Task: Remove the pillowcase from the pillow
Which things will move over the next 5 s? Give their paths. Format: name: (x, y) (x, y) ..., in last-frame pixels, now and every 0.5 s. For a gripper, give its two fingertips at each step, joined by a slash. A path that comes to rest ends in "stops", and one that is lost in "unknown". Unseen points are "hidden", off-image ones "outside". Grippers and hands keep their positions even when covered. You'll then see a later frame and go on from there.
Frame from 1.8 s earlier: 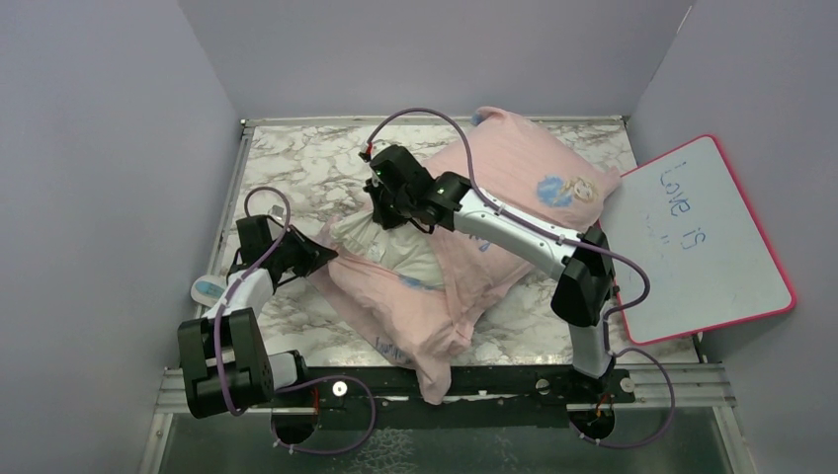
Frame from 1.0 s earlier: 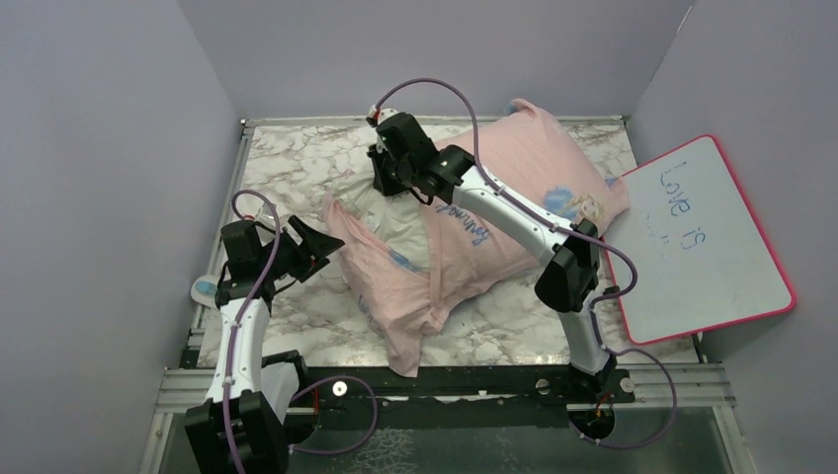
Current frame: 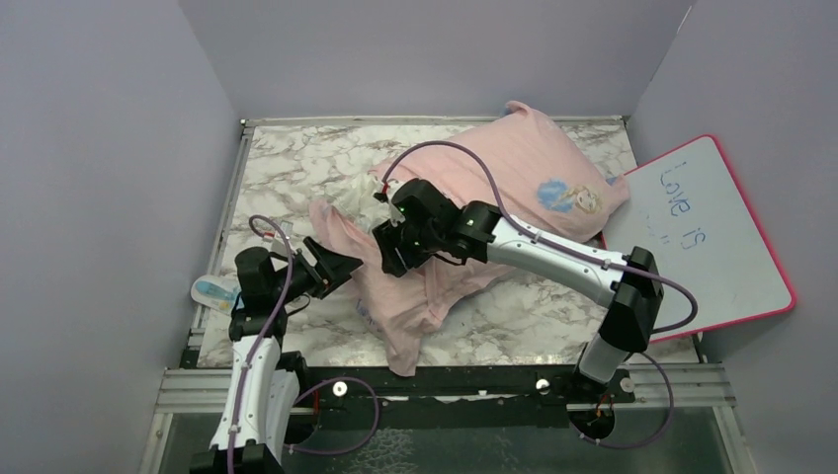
robot's left gripper: (350, 271)/(361, 259) (378, 276)/(379, 276) (346, 259)/(368, 249) (358, 264)/(371, 255) (366, 267)/(366, 267) (366, 268)/(366, 268) (364, 271)/(364, 271) (361, 271)/(361, 271) (363, 276)/(363, 276) stops
robot's right gripper: (384, 269)/(402, 255) (389, 270)/(398, 264) (398, 299)/(402, 294) (397, 309)/(402, 303) (394, 301)/(402, 292) (378, 265)/(392, 246) (389, 239)/(389, 239) (387, 215)/(387, 215) (383, 226)/(384, 226) (350, 239)/(370, 214) (329, 242)/(348, 209)

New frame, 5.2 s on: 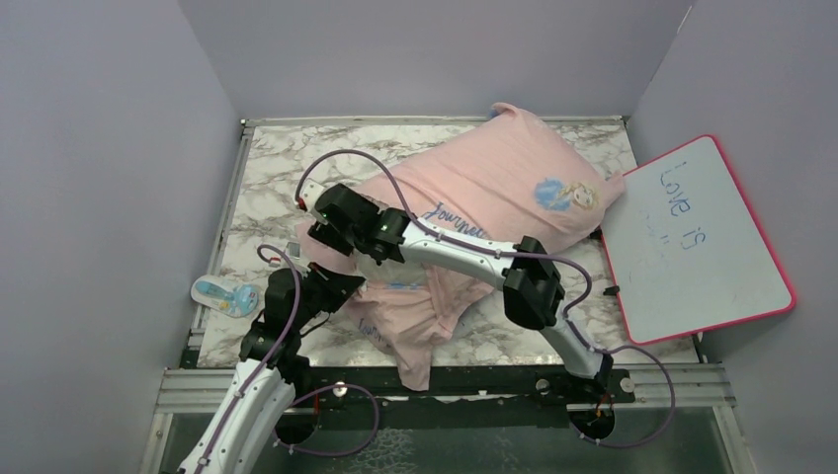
robot's left gripper: (363, 278)/(363, 278) (361, 274)/(361, 274) (361, 274)/(361, 274) (360, 271)/(364, 267) (358, 287)/(371, 277) (364, 309)/(378, 300) (370, 301)/(379, 297) (379, 296)/(379, 296) (377, 294)/(377, 294) (380, 296)/(380, 296) (384, 304)/(384, 304)
robot's right gripper: (341, 233)/(355, 209) (351, 180)/(351, 179) (347, 197)/(364, 182) (384, 249)/(409, 224) (400, 269)/(425, 251) (421, 285)/(441, 274) (434, 277)/(434, 277) (458, 275)/(458, 275) (453, 275)/(456, 274) (402, 299)/(413, 287) (400, 285)/(418, 268)

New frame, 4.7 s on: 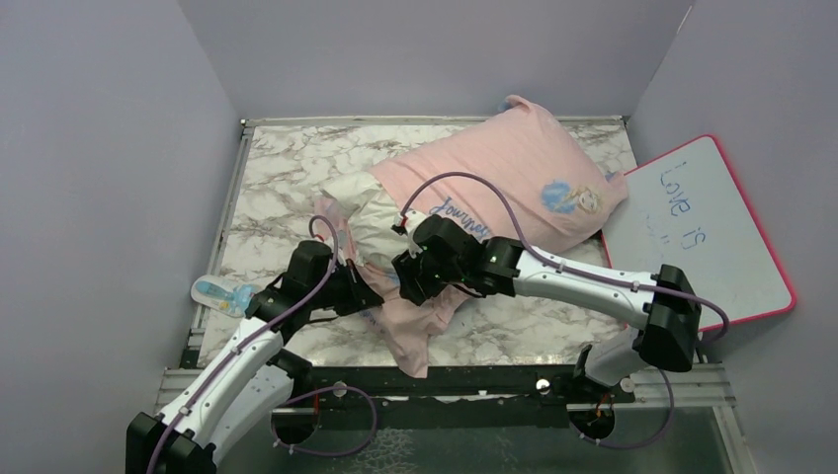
robot's left gripper: (383, 300)/(383, 300) (384, 305)/(384, 305) (378, 304)/(380, 303) (374, 272)/(389, 267) (406, 263)/(406, 263) (414, 257)/(414, 257) (413, 256)/(413, 256) (409, 254)/(409, 254) (387, 249)/(398, 243) (369, 250)/(385, 242) (363, 298)/(378, 287)
robot's right gripper: (401, 294)/(417, 279) (400, 290)/(415, 275) (402, 315)/(408, 307) (404, 313)/(407, 309) (403, 320)/(406, 315) (399, 343)/(401, 336) (400, 348)/(401, 341) (402, 341)/(407, 332) (400, 321)/(415, 305) (394, 286)/(411, 274) (380, 278)/(407, 265)

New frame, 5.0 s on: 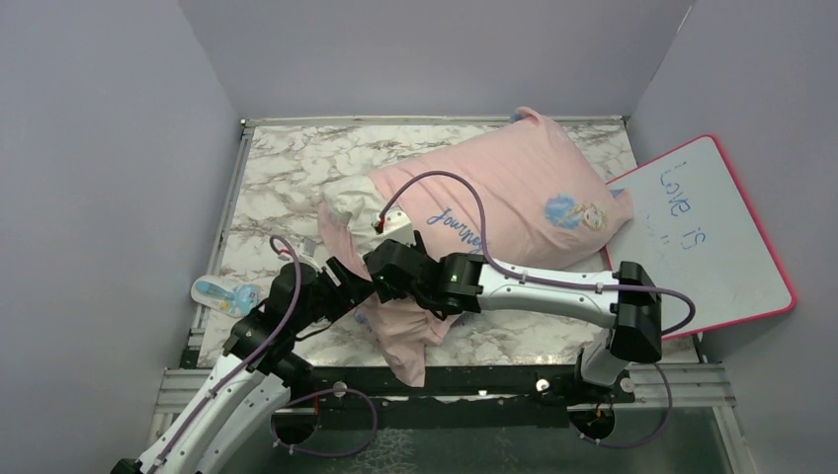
pink pillowcase: (481, 232) (480, 232) (477, 231) (477, 226) (479, 218) (479, 211) (478, 211) (478, 217) stops
white pillow: (482, 210) (482, 210) (482, 209) (482, 203) (482, 196) (483, 192) (482, 192) (482, 199) stops
robot's left gripper: (361, 296)/(376, 285) (383, 302)/(383, 302) (381, 308)/(381, 308) (380, 300)/(380, 300) (380, 293)/(380, 293) (380, 288)/(380, 288) (384, 293)/(384, 293) (383, 313)/(383, 313) stops
robot's right gripper: (379, 278)/(406, 265) (383, 269)/(410, 259) (379, 274)/(409, 263) (390, 257)/(390, 257) (401, 222)/(401, 222) (390, 201)/(390, 201) (384, 209)/(384, 209) (379, 253)/(402, 242) (377, 269)/(408, 252) (368, 281)/(401, 259) (380, 269)/(405, 255)

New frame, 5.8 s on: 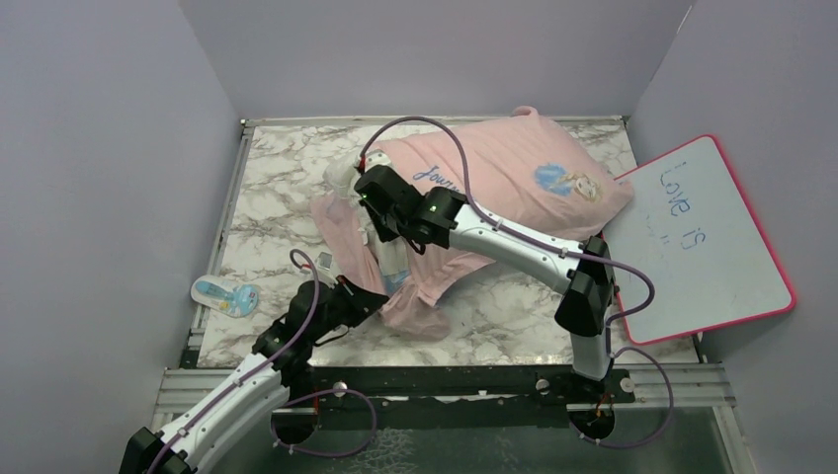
pink pillowcase: (473, 212) (469, 218) (470, 224) (467, 224) (467, 223) (466, 222) (460, 218) (461, 218) (460, 221) (462, 225) (467, 229)
white pillow: (478, 194) (470, 202) (469, 209) (468, 210) (466, 210) (465, 208) (458, 203) (456, 204) (454, 209) (454, 217) (454, 226)
robot's left gripper: (387, 301)/(387, 301) (386, 305)/(386, 305) (383, 311)/(383, 311) (380, 318)/(380, 318) (381, 314)/(381, 314) (381, 313)/(381, 313) (381, 303)/(381, 303) (381, 307)/(381, 307) (373, 298)/(382, 292) (340, 283)/(354, 272) (354, 289)/(371, 277)
robot's right gripper: (380, 222)/(380, 222) (372, 236)/(373, 236) (380, 260)/(382, 259) (366, 280)/(387, 261) (368, 305)/(395, 272) (380, 279)/(390, 267) (361, 238)/(361, 238) (365, 247)/(366, 247) (367, 243)/(367, 243) (365, 280)/(383, 263) (428, 329)/(453, 316)

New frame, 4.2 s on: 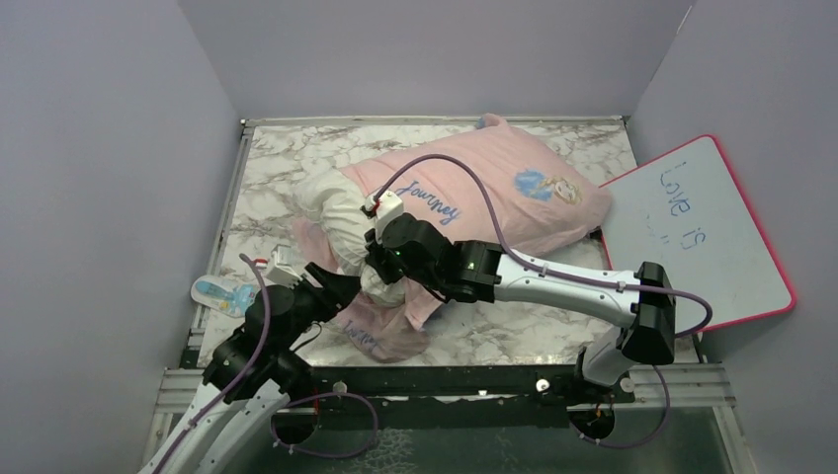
pink pillowcase: (460, 223) (464, 227) (467, 230) (468, 228) (464, 217) (459, 210) (461, 208) (465, 200) (461, 190) stops
white pillow: (453, 211) (454, 221) (454, 227) (455, 224) (452, 213) (449, 205) (451, 200) (454, 194) stops
robot's left gripper: (350, 287)/(363, 278) (341, 283)/(358, 270) (368, 283)/(370, 282) (372, 276)/(372, 276) (358, 253)/(358, 253) (364, 248)/(364, 248) (375, 230)/(375, 230) (378, 225)/(378, 225) (376, 220)/(376, 220) (377, 232)/(377, 232) (382, 232)/(382, 232)
robot's right gripper: (367, 258)/(370, 256) (400, 291)/(420, 273) (420, 333)/(445, 328) (408, 322)/(413, 322) (460, 270)/(460, 270) (445, 289)/(465, 282) (429, 299)/(445, 286) (423, 281)/(430, 274) (462, 240)/(462, 240) (465, 257)/(485, 245) (429, 274)/(444, 231)

